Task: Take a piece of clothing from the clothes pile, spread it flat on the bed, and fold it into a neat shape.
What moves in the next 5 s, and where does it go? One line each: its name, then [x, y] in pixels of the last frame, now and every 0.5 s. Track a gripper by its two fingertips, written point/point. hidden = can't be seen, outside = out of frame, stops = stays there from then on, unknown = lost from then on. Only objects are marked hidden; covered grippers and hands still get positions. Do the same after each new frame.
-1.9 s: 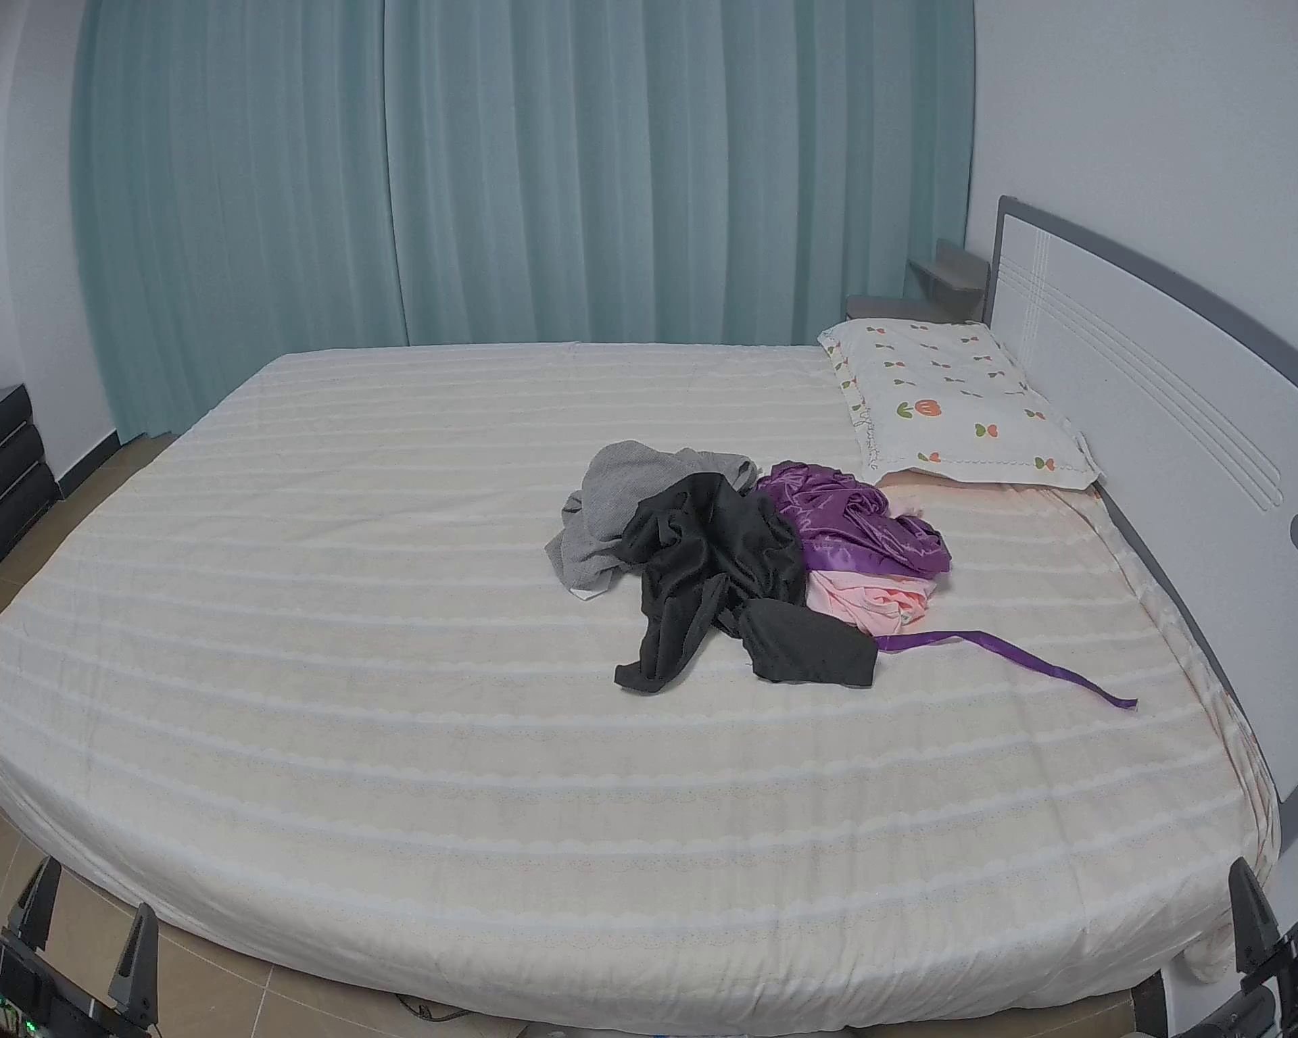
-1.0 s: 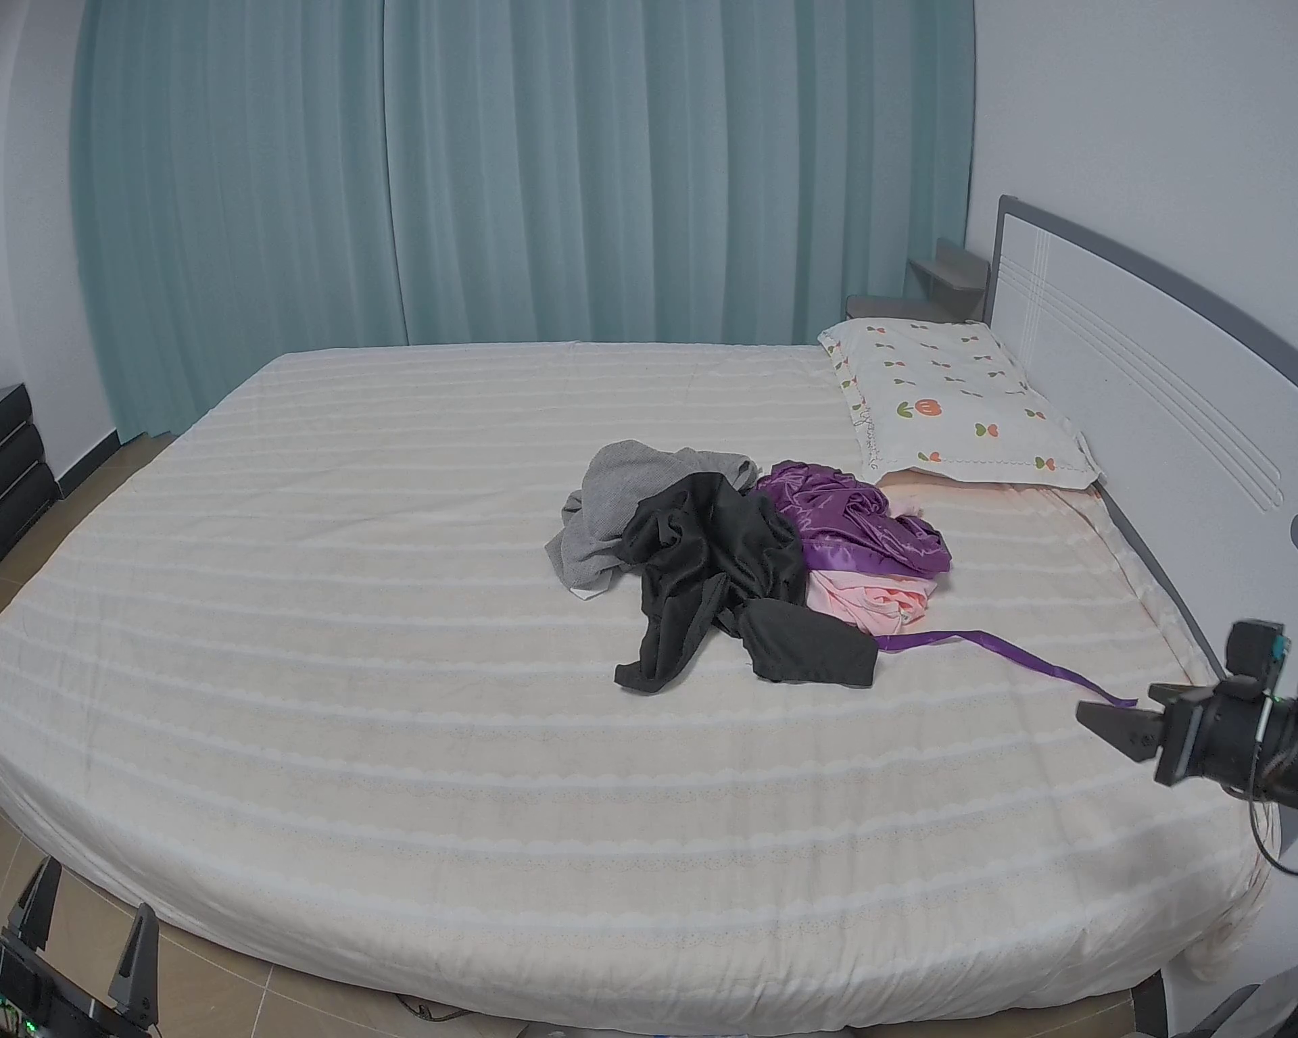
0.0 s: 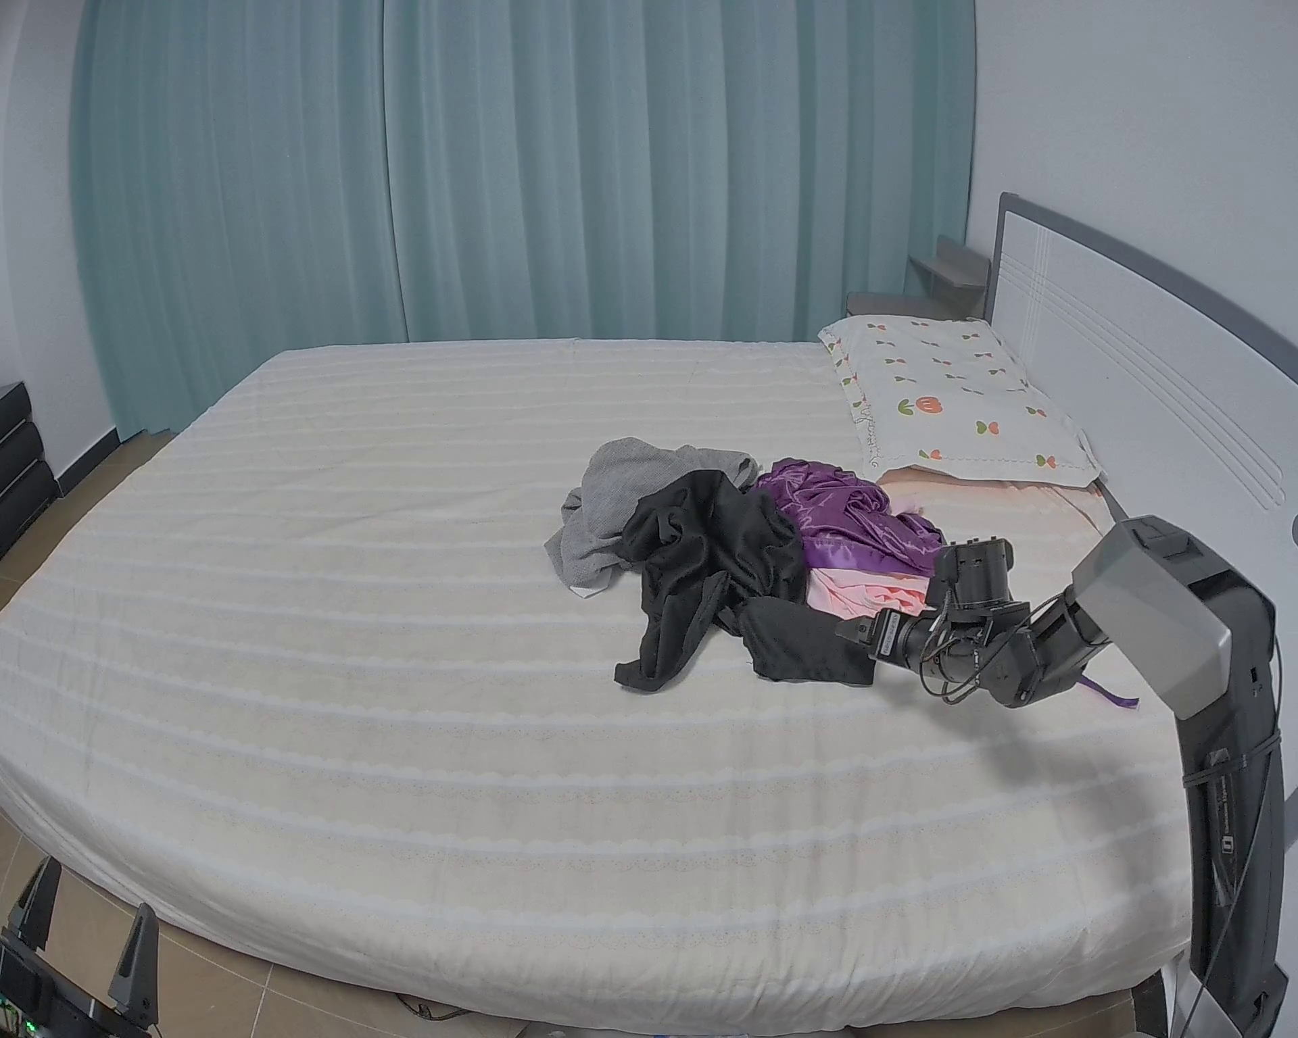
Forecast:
black sleeveless shirt: [726, 578] [728, 580] [729, 582] [735, 588] [757, 610] [776, 619] [792, 620] [808, 620] [821, 616] [830, 614] [831, 616]
robot's left gripper: [59, 862]/[149, 909] [59, 862]/[149, 909] [59, 862]/[149, 909] [59, 862]/[149, 909] [62, 862]/[153, 913] outside/[70, 815] [175, 782]/[264, 839] [361, 761]/[466, 794] [550, 761]/[656, 774] [629, 773]/[724, 784] [664, 765]/[751, 773]
robot's right gripper: [842, 630]/[908, 652] [813, 640]/[872, 659] [838, 663]/[841, 664] [857, 674]/[861, 676] [888, 603]/[891, 605] [923, 532]/[926, 536] [950, 478]/[952, 482] [948, 463]/[950, 468] [947, 434]/[948, 439] [961, 409]/[961, 414] [961, 408]/[962, 414]

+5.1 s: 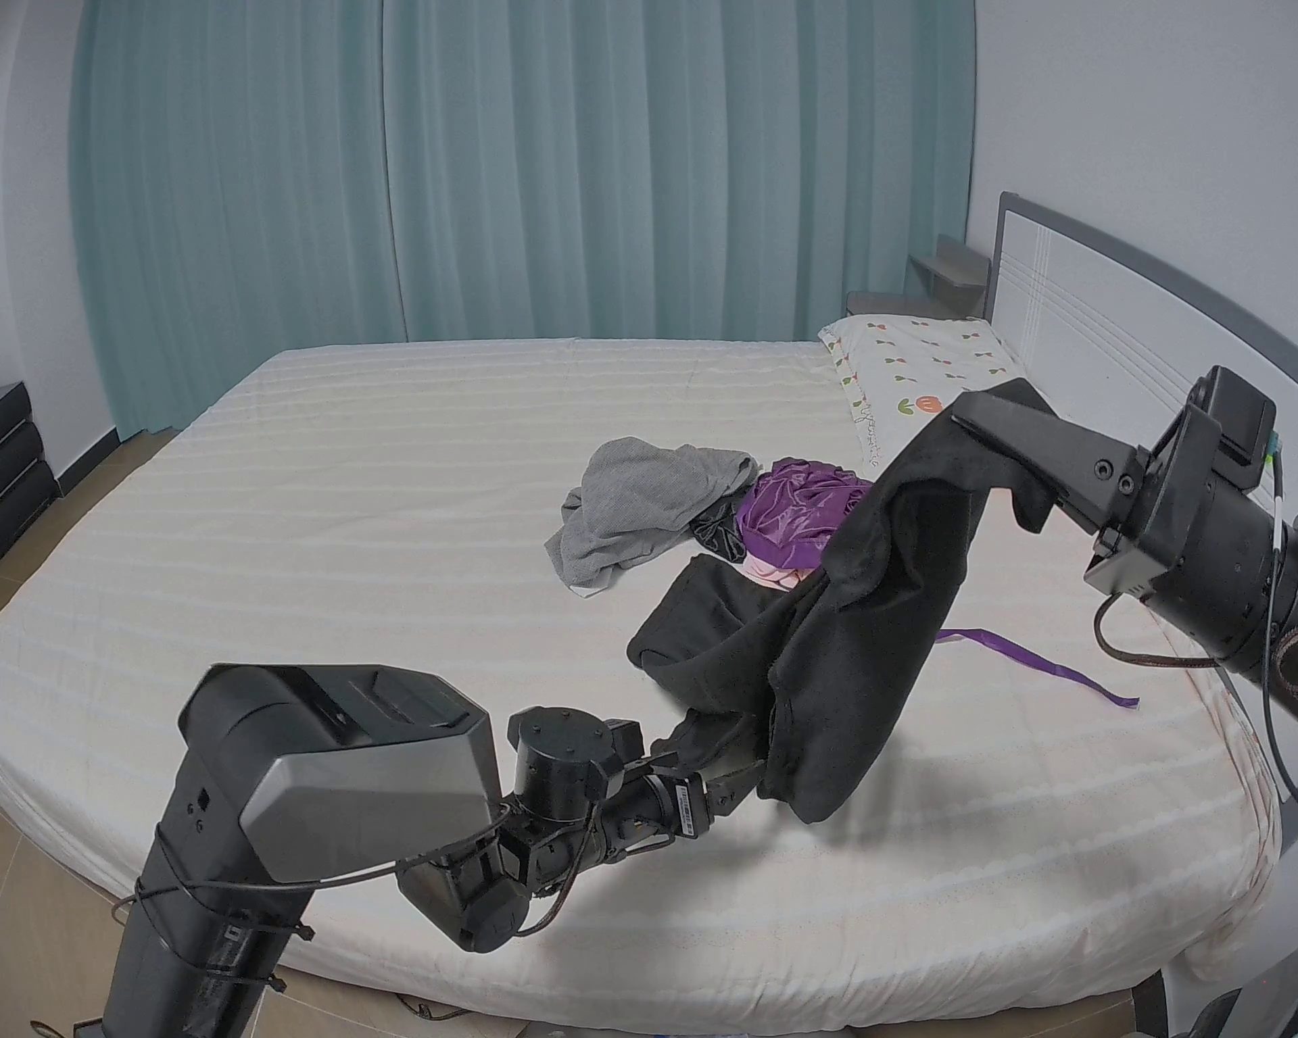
black sleeveless shirt: [831, 616] [834, 620] [826, 655] [830, 647] [781, 653] [744, 720] [734, 726] [725, 700] [722, 693] [736, 695] [755, 706]
robot's left gripper: [671, 757]/[756, 765] [666, 747]/[723, 749] [641, 725]/[646, 725] [550, 574]/[555, 573] [481, 530]/[485, 527] [492, 676]/[496, 672] [486, 721]/[490, 717] [485, 722]/[489, 719] [482, 714]/[486, 710] [484, 715]/[488, 712] [490, 725]/[494, 721]
robot's right gripper: [963, 407]/[964, 412] [969, 411]/[969, 416] [983, 422]/[984, 426] [994, 394]/[996, 398] [992, 499]/[995, 503] [939, 639]/[941, 643] [933, 670]/[936, 674] [936, 667]/[939, 671] [941, 664]/[944, 667] [946, 656]/[949, 659] [945, 648]/[949, 652]

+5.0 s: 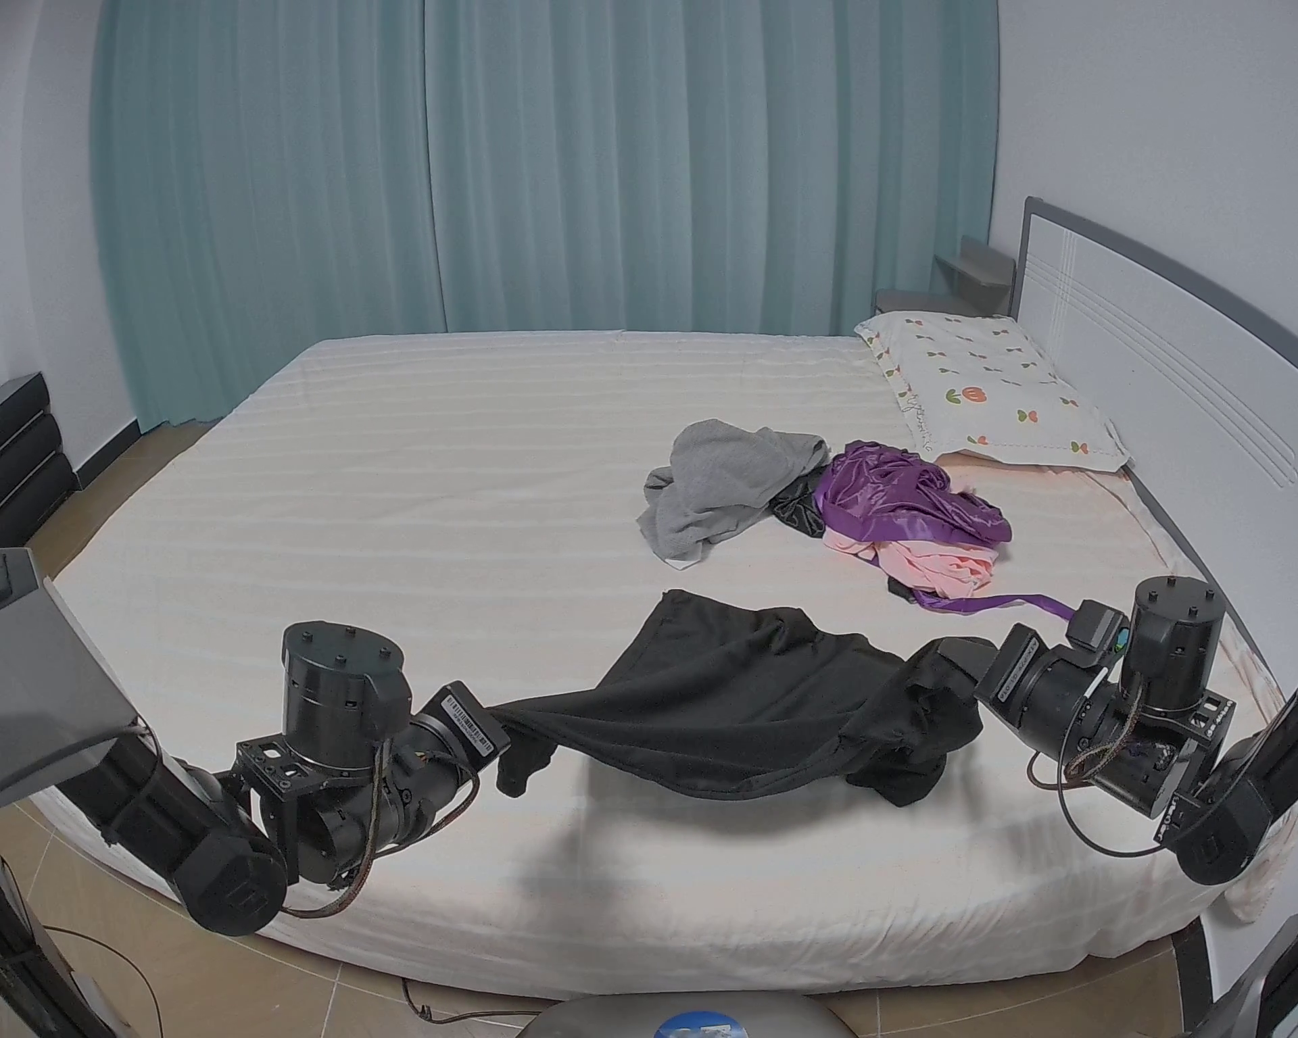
black sleeveless shirt: [755, 706] [769, 722] [783, 738] [790, 741] [797, 743] [799, 734] [789, 706] [761, 667] [732, 628] [726, 685] [729, 748]
robot's left gripper: [490, 725]/[494, 721] [491, 740]/[495, 736] [491, 740]/[495, 736] [491, 741]/[495, 737] [490, 745]/[494, 741] [487, 745]/[491, 742] [453, 698]/[457, 694] [377, 545]/[381, 540] [396, 421]/[400, 415] [470, 486]/[474, 482] [514, 592]/[518, 588]
robot's right gripper: [945, 648]/[949, 652] [942, 660]/[946, 663] [941, 659]/[944, 662] [941, 659]/[944, 662] [941, 659]/[945, 662] [959, 651]/[962, 654] [1045, 595]/[1047, 599] [1203, 366]/[1203, 372] [1104, 295]/[1107, 300] [995, 371]/[999, 375] [935, 490]/[939, 493]

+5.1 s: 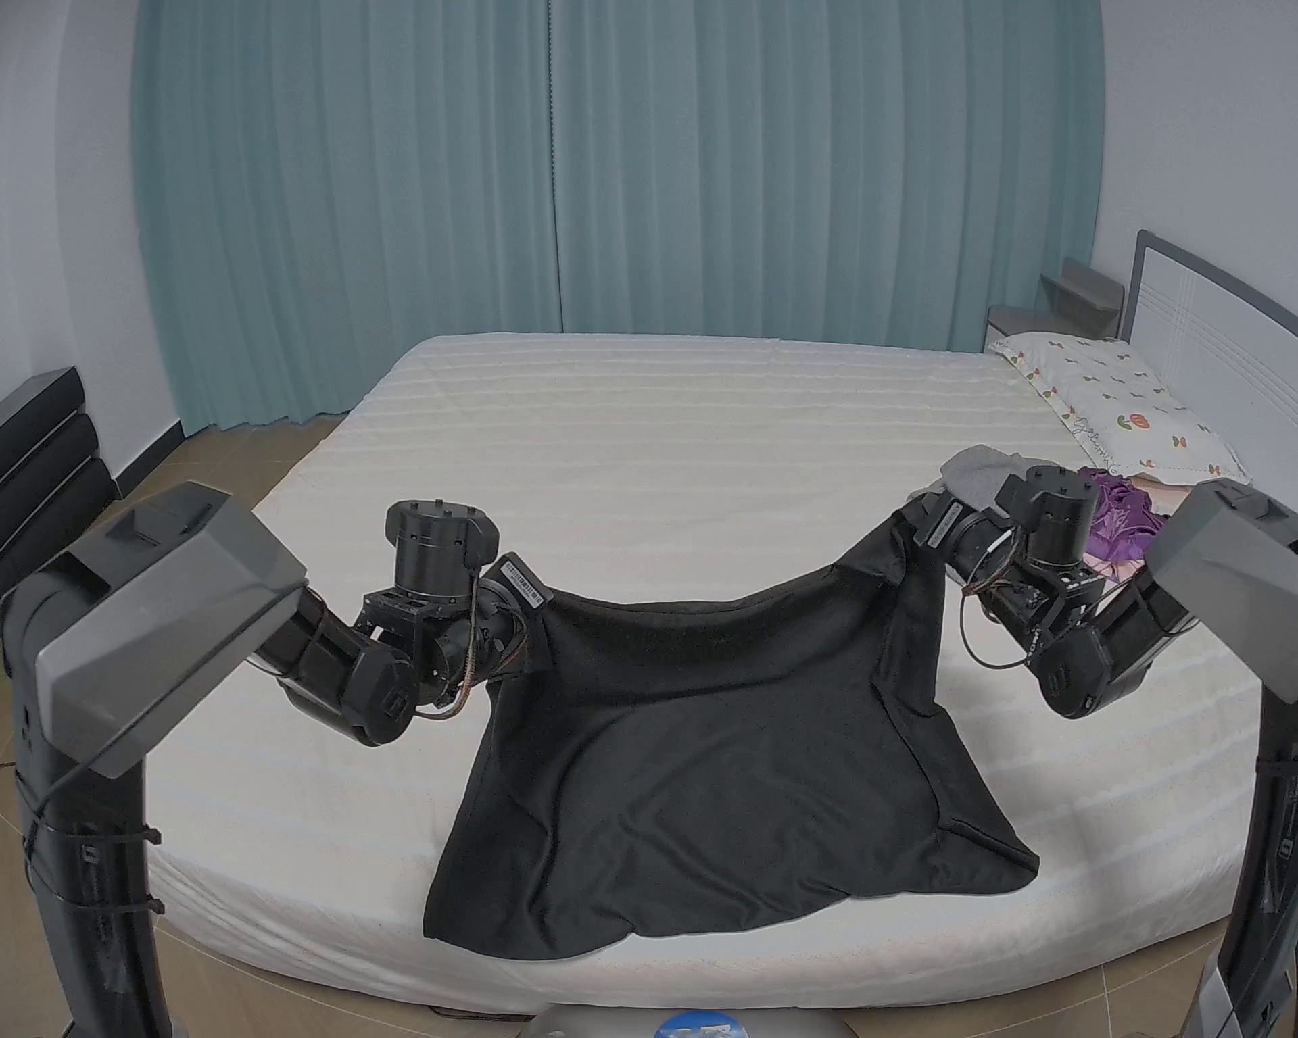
robot's left gripper: [518, 599]/[522, 595] [496, 651]/[551, 599] [467, 651]/[522, 593] [462, 684]/[514, 619] [445, 680]/[478, 599] [428, 707]/[460, 626] stops
robot's right gripper: [929, 505]/[933, 507] [879, 566]/[931, 592] [893, 564]/[954, 598] [885, 629]/[949, 657] [848, 659]/[921, 672] [841, 659]/[916, 665] [883, 669]/[888, 670] [921, 641]/[925, 642] [895, 623]/[963, 639] [867, 659]/[940, 660] [954, 644]/[1020, 652]

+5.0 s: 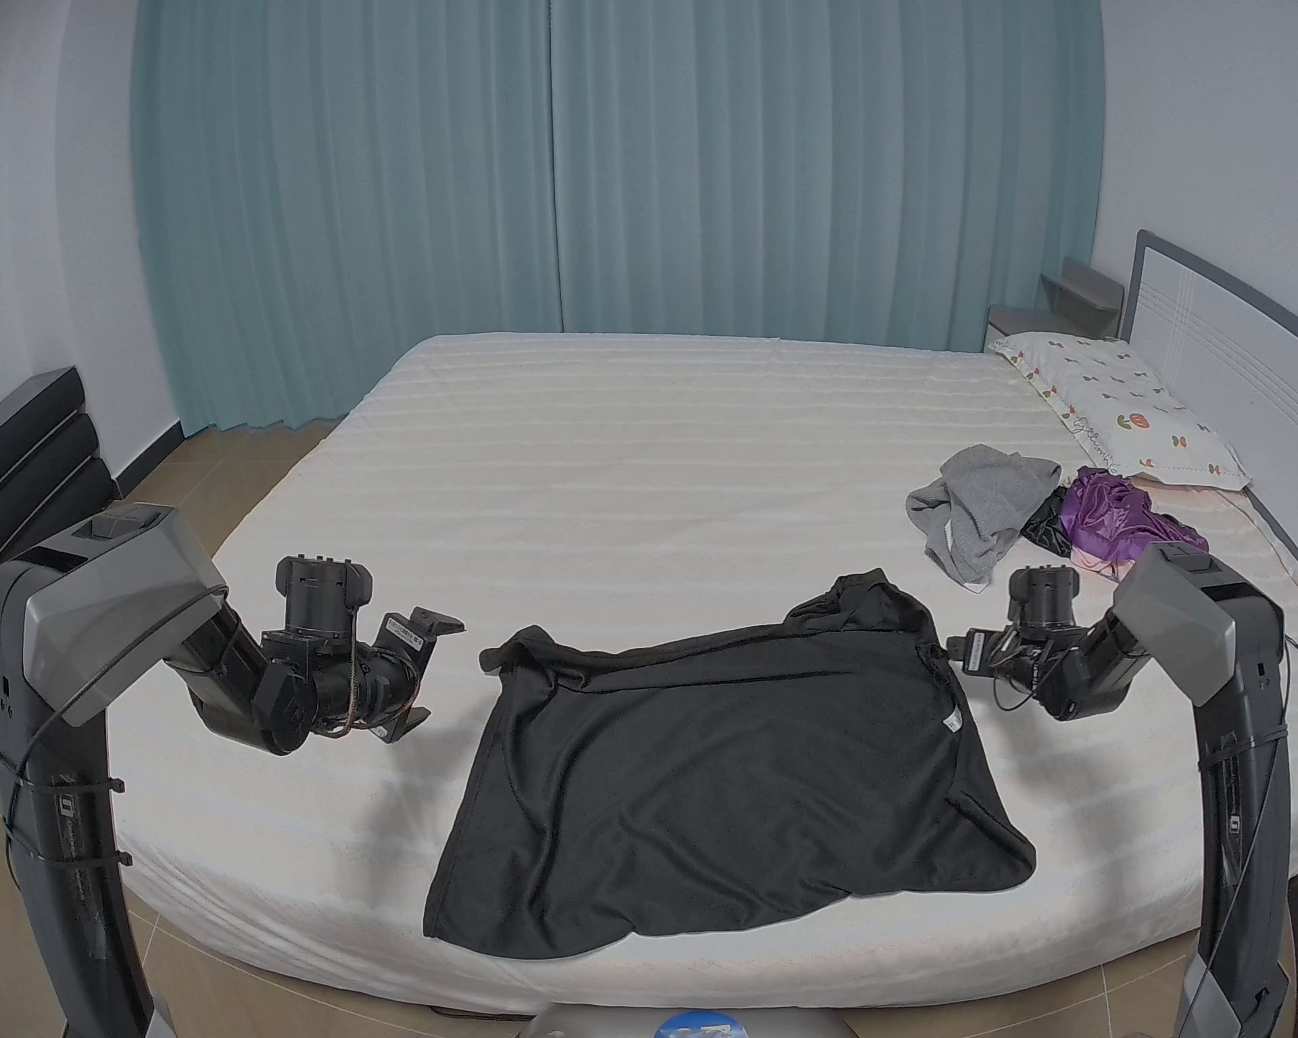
robot's left gripper: [427, 711]/[460, 630] [427, 711]/[459, 630] [427, 712]/[460, 631] [427, 712]/[460, 631] [427, 712]/[460, 631] [427, 711]/[460, 631] [440, 707]/[483, 633] [476, 662]/[531, 603] [515, 641]/[521, 635] [486, 578]/[490, 574] [480, 581]/[484, 577]
robot's right gripper: [954, 644]/[1020, 652] [986, 627]/[1047, 646] [929, 707]/[995, 714] [941, 786]/[1010, 770] [1027, 761]/[1089, 757] [1038, 728]/[1093, 746] [997, 672]/[1044, 711] [993, 678]/[1034, 728] [990, 688]/[1032, 738] [977, 670]/[1021, 719] [933, 604]/[985, 645]

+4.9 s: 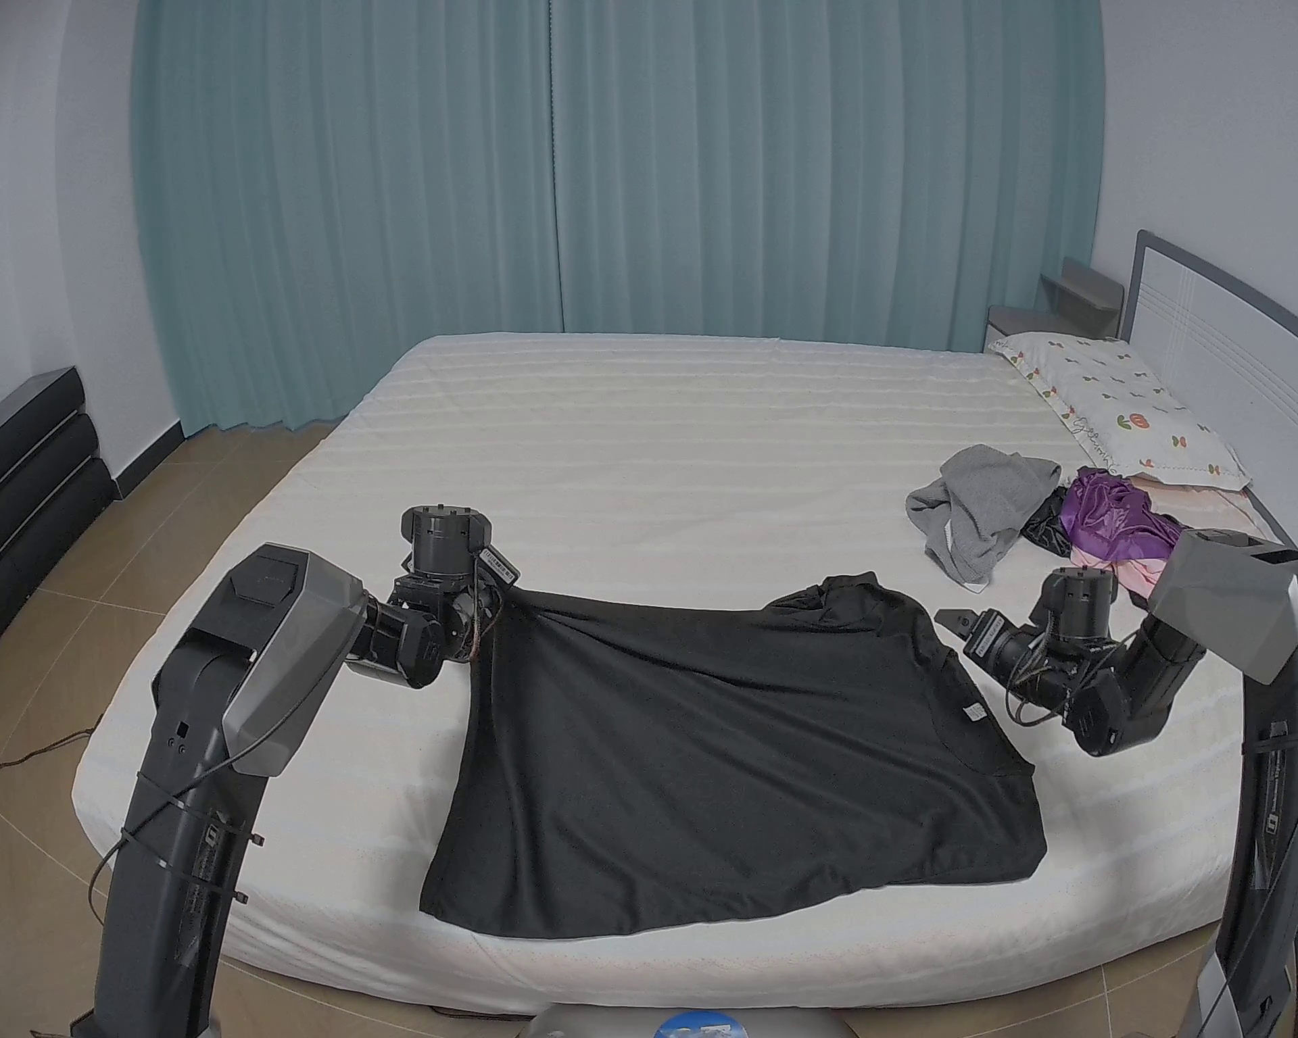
black sleeveless shirt: [726, 754] [726, 754] [726, 754] [725, 746] [724, 731] [723, 730] [723, 736] [722, 740] [721, 728] [718, 699] [711, 679]
robot's left gripper: [480, 582]/[484, 578] [482, 582]/[486, 578] [486, 588]/[490, 584] [483, 570]/[487, 566] [477, 544]/[481, 540] [457, 598]/[506, 545] [440, 660]/[495, 606] [414, 732]/[475, 671] [418, 827]/[471, 750] [420, 842]/[471, 764] [433, 846]/[485, 769]
robot's right gripper: [940, 618]/[991, 662] [897, 593]/[956, 623] [883, 607]/[935, 631] [929, 595]/[932, 597] [948, 542]/[952, 544] [909, 572]/[955, 598] [923, 601]/[976, 639] [962, 663]/[1012, 710] [986, 721]/[1029, 777] [988, 749]/[1032, 803] [977, 759]/[1023, 811]

